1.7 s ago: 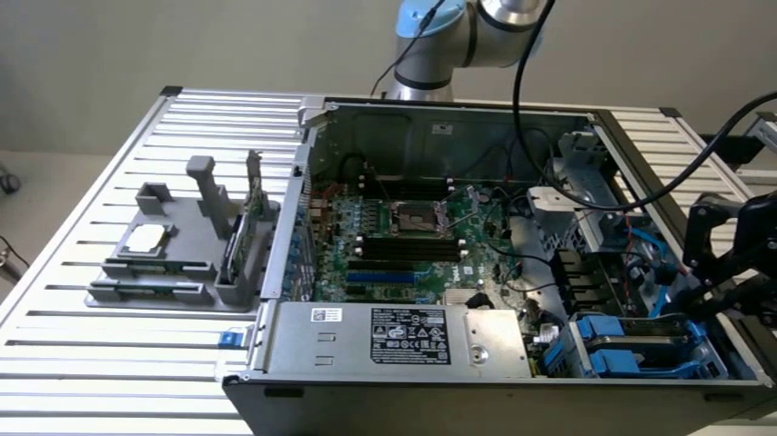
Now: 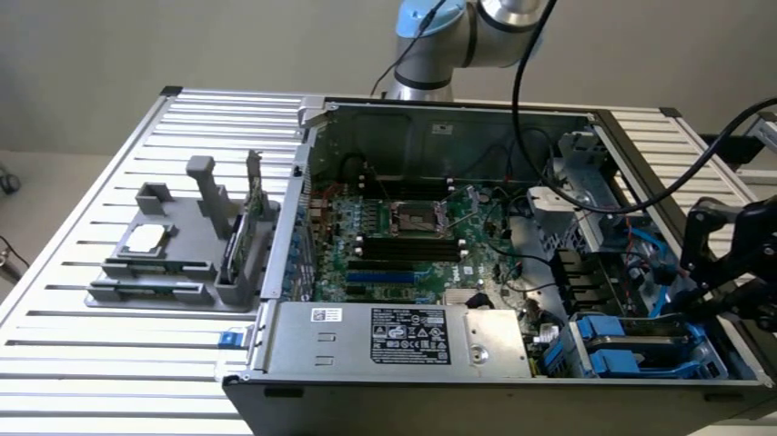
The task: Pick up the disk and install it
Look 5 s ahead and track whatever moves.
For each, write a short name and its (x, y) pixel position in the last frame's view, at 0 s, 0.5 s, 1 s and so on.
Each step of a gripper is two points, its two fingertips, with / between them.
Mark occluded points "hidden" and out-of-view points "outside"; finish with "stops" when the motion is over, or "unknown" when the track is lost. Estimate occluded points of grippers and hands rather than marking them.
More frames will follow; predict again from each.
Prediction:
gripper: (682, 321)/(669, 309) (677, 316)/(671, 311) (674, 311)/(668, 306) (668, 305)/(662, 300) (663, 302)/(657, 297) (660, 301)/(655, 296) (657, 301)/(652, 295) (656, 299)/(651, 294) (652, 299)/(647, 293) stops

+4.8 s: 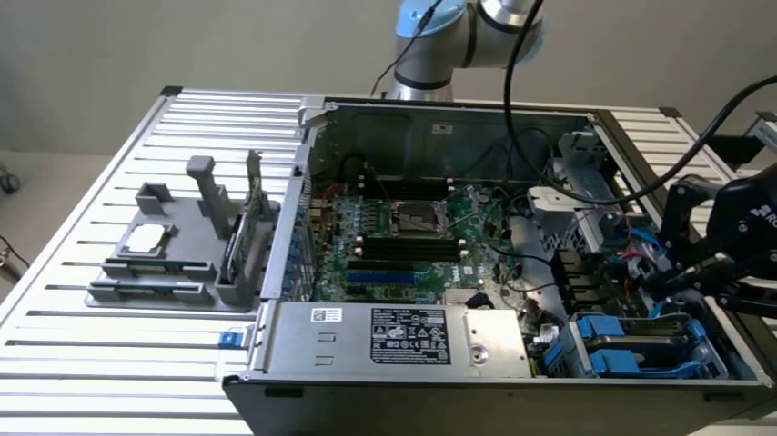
gripper: (647, 297)/(642, 292) (648, 296)/(643, 291) (649, 301)/(645, 295) (654, 313)/(649, 307) (660, 327)/(655, 322) (665, 333)/(659, 328) (666, 330)/(660, 324) (665, 324)/(659, 318) (664, 320)/(658, 314) (661, 317)/(655, 311) (657, 314)/(652, 308)

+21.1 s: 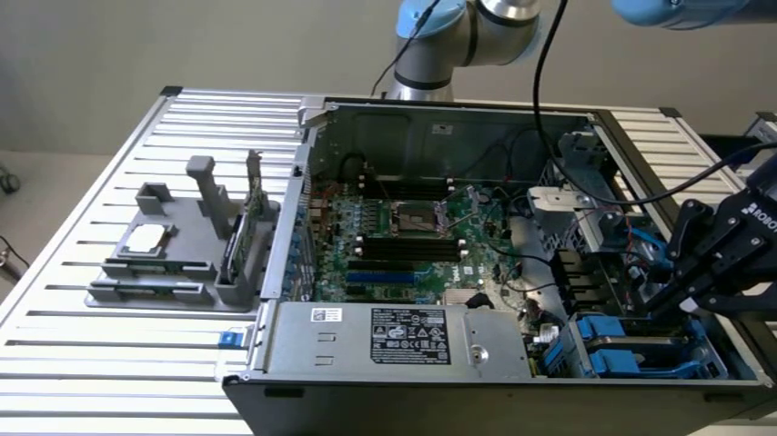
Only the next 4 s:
gripper: (651, 324)/(647, 319) (650, 325)/(647, 319) (649, 325)/(646, 319) (657, 327)/(646, 309) (659, 325)/(648, 307) (643, 326)/(632, 308) (628, 325)/(618, 306) (624, 324)/(613, 305) (622, 322)/(612, 303)

